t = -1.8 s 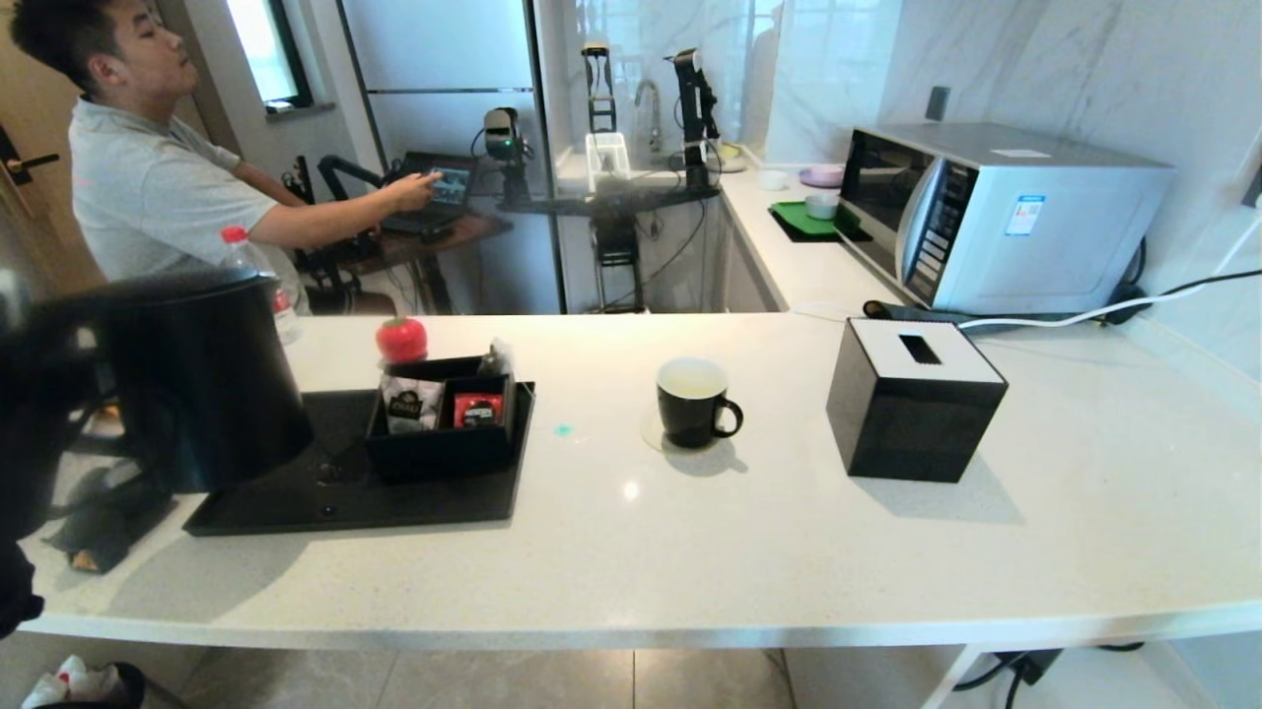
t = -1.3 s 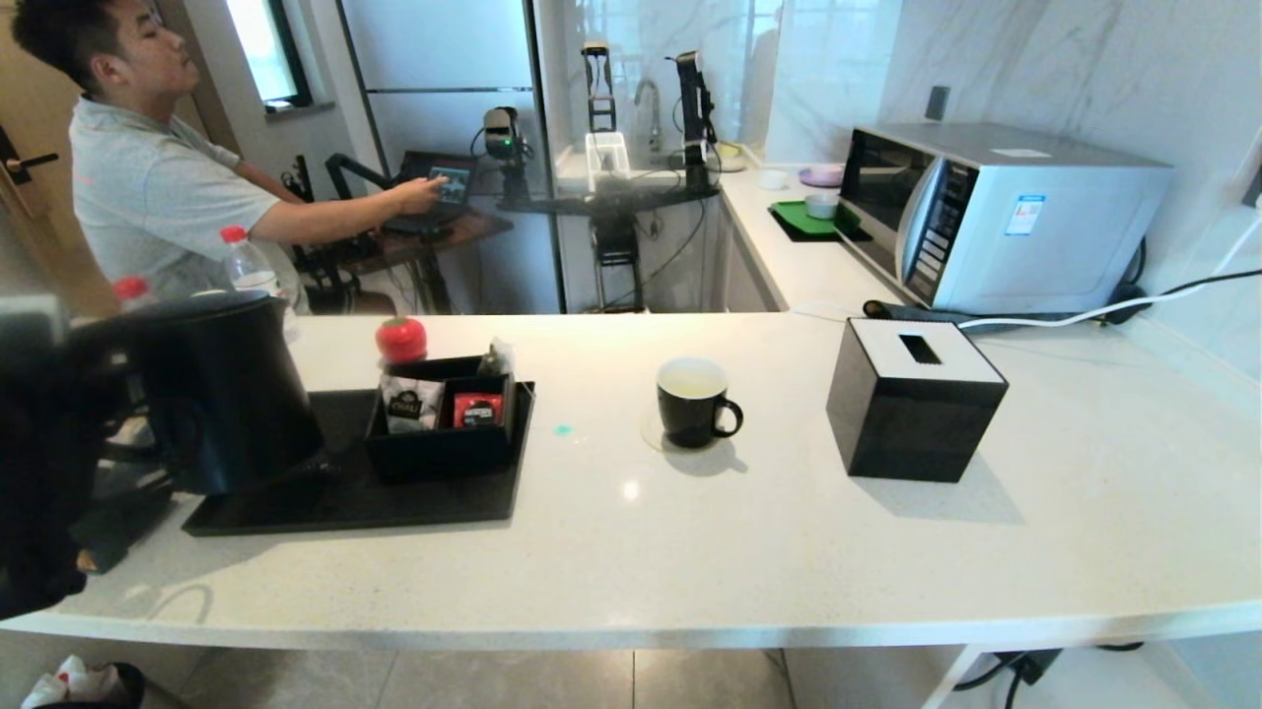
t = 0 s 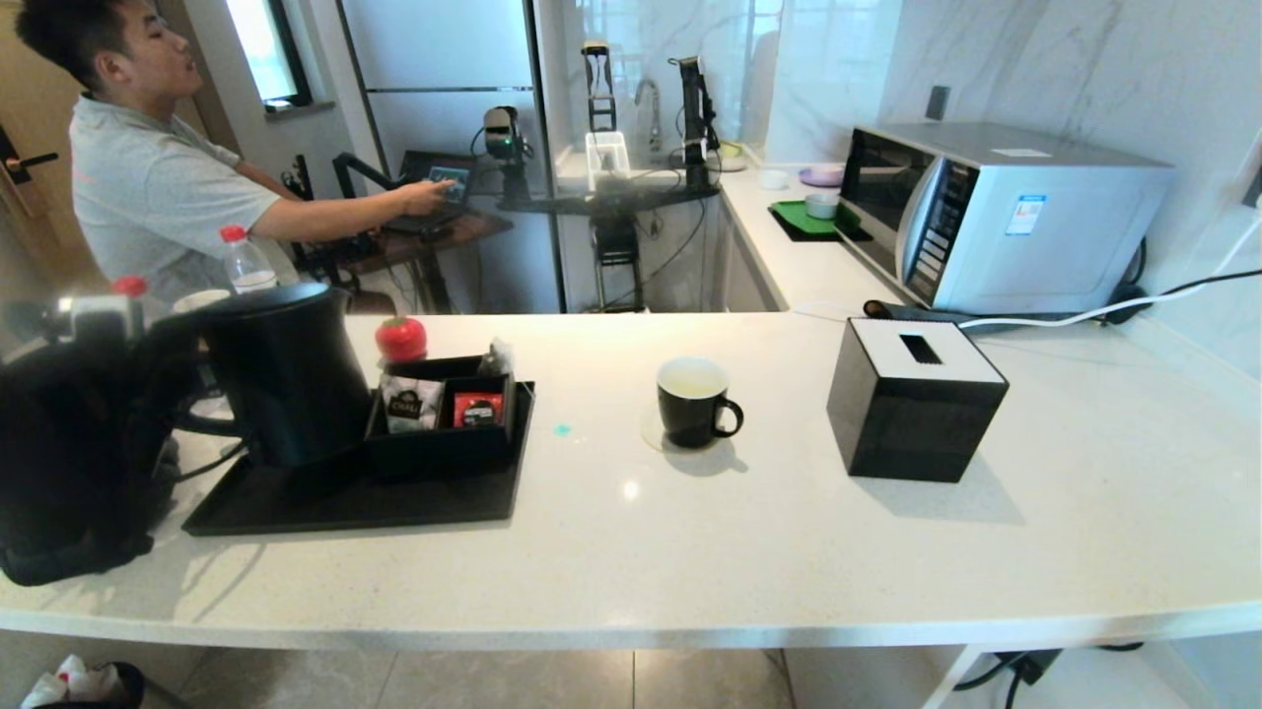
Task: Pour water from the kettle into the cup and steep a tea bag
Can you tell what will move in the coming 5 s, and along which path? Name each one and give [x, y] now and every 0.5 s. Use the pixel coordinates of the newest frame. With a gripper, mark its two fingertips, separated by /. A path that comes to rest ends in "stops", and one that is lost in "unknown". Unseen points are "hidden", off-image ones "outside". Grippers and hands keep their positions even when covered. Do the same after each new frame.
robot's left gripper: [161, 335]/[188, 331] [157, 340]/[182, 336] [166, 343]/[190, 339] [174, 366]/[198, 363] [174, 375]/[198, 371] [175, 369]/[199, 366] [188, 347]/[211, 344] [192, 346]/[215, 343] [195, 352]/[218, 349] [180, 356]/[230, 350] [169, 384]/[247, 373]

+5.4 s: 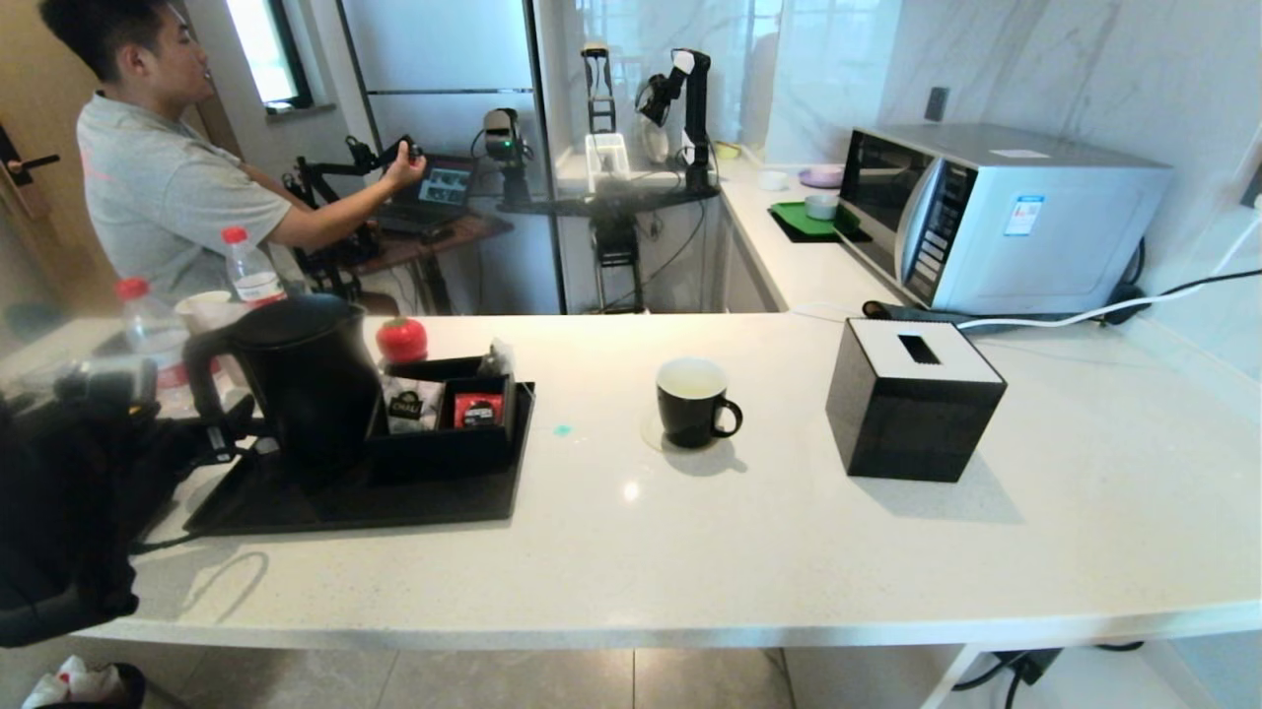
robot's left gripper: [158, 409]/[249, 396] [102, 433]/[188, 417] [108, 432]/[112, 432] [210, 325]/[213, 326] [235, 289]/[238, 290] [274, 340]/[276, 341] [379, 326]/[381, 326] [421, 313]/[471, 323] [445, 324]/[514, 332] [459, 345]/[534, 351] [464, 343]/[539, 350]

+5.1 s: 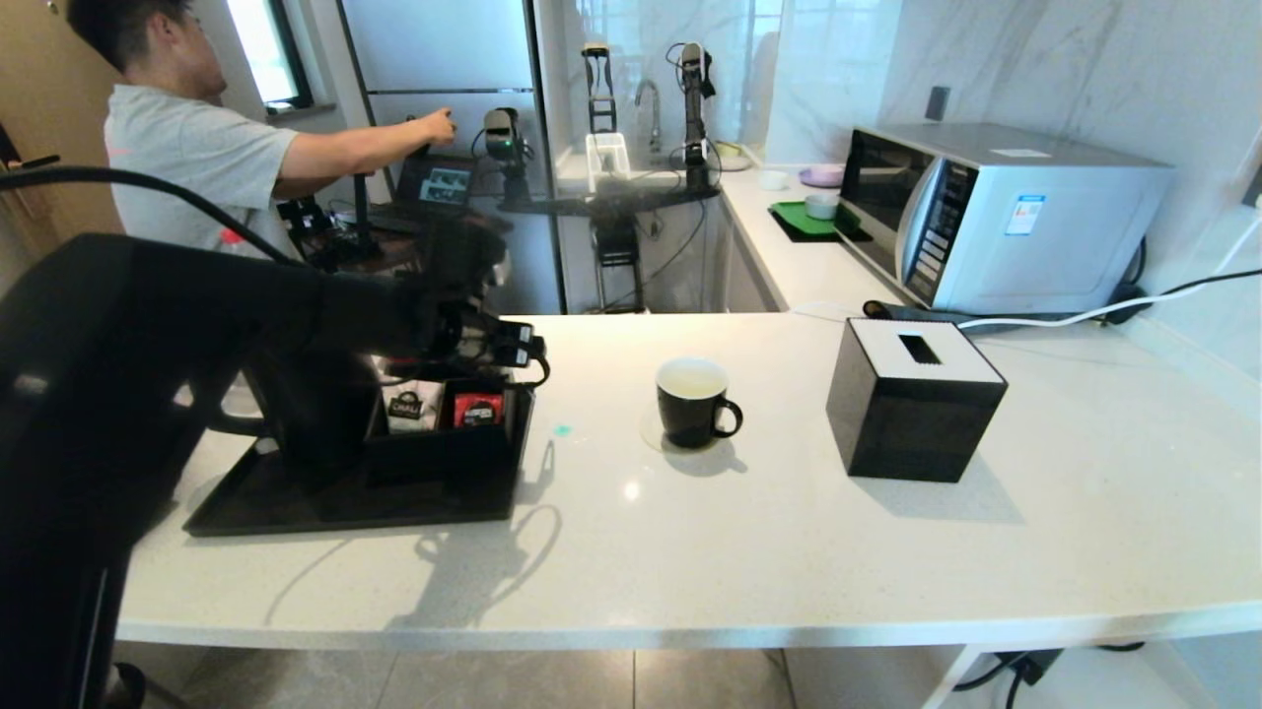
tea bag with paper tag: hidden hidden hidden hidden hidden hidden hidden hidden [487, 299] [509, 292] [536, 290]
robot's left gripper: [465, 343]/[540, 349] [460, 348]/[534, 357] [463, 344]/[537, 352] [466, 348]/[539, 356] [485, 344]/[526, 349] [504, 347]/[507, 347] [497, 332]/[500, 333] [480, 288]/[483, 288] [467, 223]/[470, 223] [484, 210]/[488, 210] [538, 203]/[543, 204]

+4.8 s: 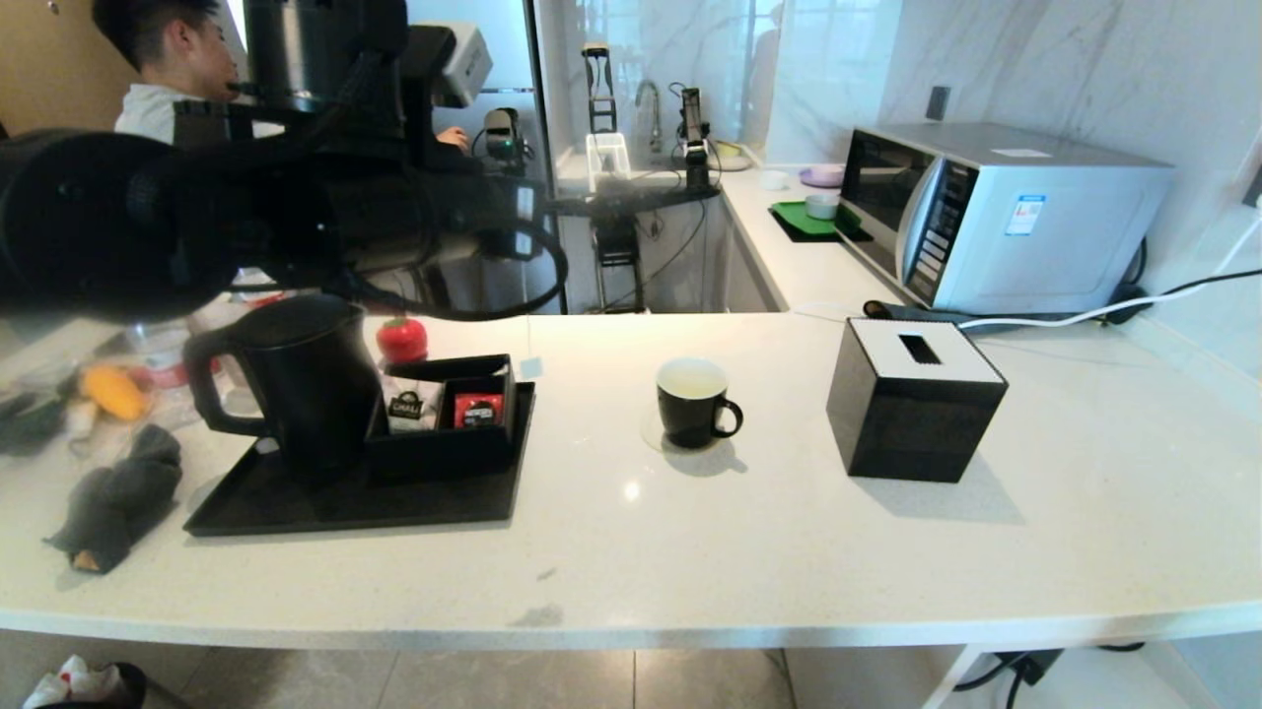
tea bag with paper tag: [523, 288] [555, 294] [588, 301] [605, 313] [614, 313] [624, 317] [628, 322] [630, 326] [632, 330] [635, 319] [638, 303]
robot's left gripper: [521, 207]/[525, 207] [563, 211]/[569, 212] [589, 230]/[594, 231] [609, 240]/[614, 241] [613, 233]/[618, 234] [618, 242]/[623, 243] [623, 251]/[628, 252] [625, 259]/[630, 260] [623, 277]/[628, 278] [624, 266]/[629, 267] [632, 246]/[637, 247]
robot's right gripper: outside outside outside outside outside outside [1014, 342]/[1016, 340] [819, 370]/[850, 318] [768, 396]/[804, 318] [713, 459]/[745, 382] [641, 447]/[683, 378]

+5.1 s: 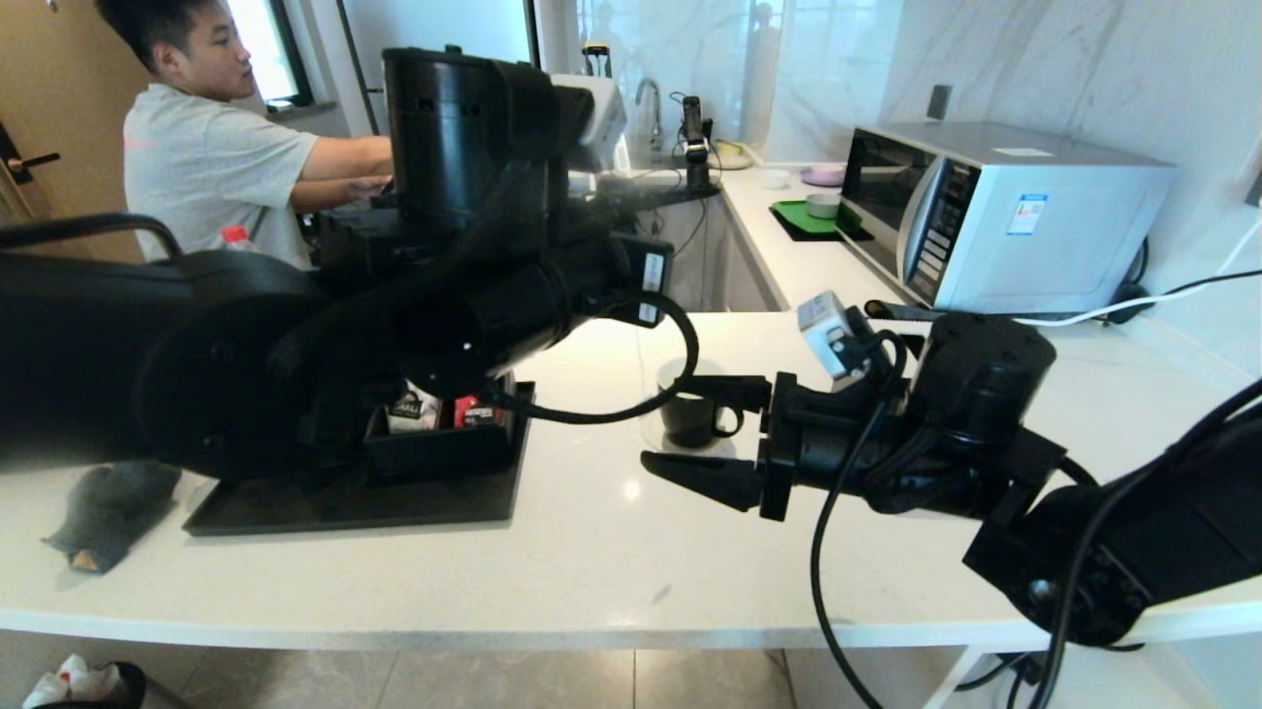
robot's left gripper: [633, 246]/[638, 247] [644, 217]/[649, 218] [648, 215]/[653, 217] [646, 209]/[651, 210] [646, 217]/[651, 218] [645, 207]/[650, 208] [649, 209]/[654, 211] [650, 211]/[655, 212] [652, 213]/[657, 214] stops
robot's right gripper: [635, 452]/[678, 383] [600, 442]/[646, 373] [592, 429]/[641, 364] [586, 417]/[635, 354] [603, 411]/[651, 354] [619, 446]/[664, 386] [615, 437]/[660, 380] [611, 389]/[657, 339] [614, 387]/[660, 337] [615, 400]/[661, 348] [610, 401]/[656, 348]

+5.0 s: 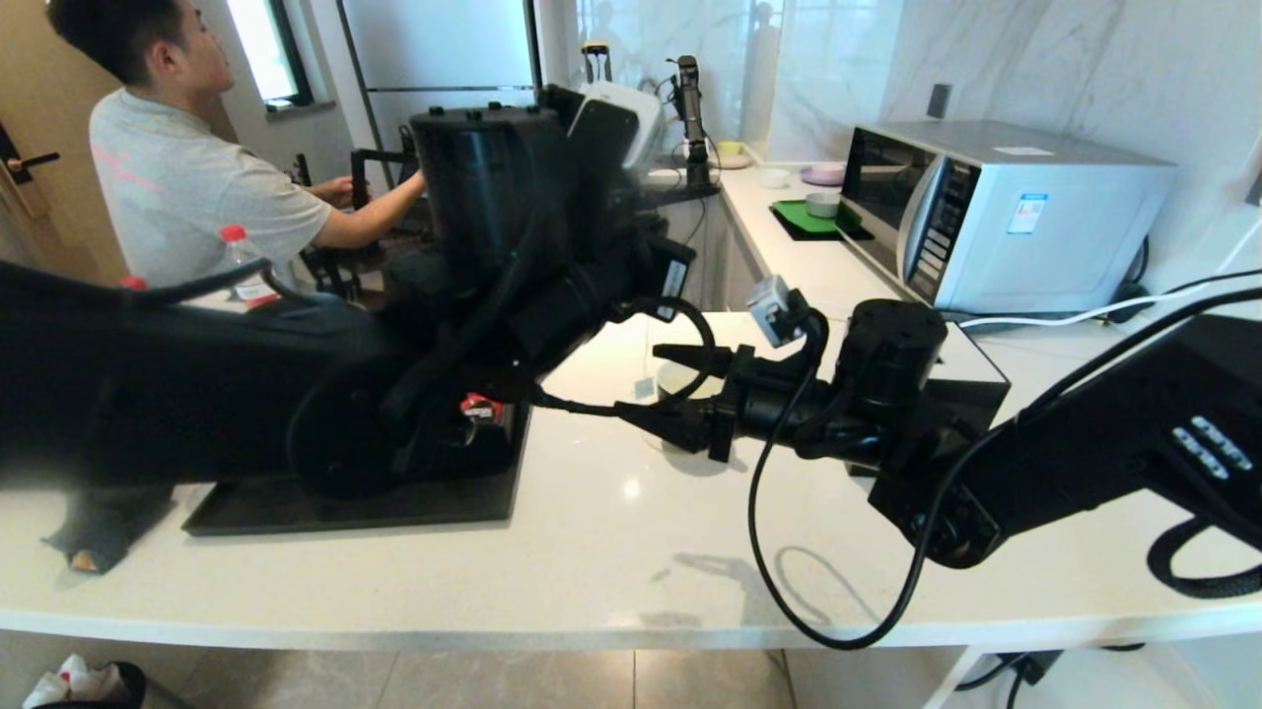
tea bag with paper tag: [647, 307] [644, 301] [643, 297] [644, 297] [646, 296] [650, 300] [655, 306] [662, 331] [666, 351] stops

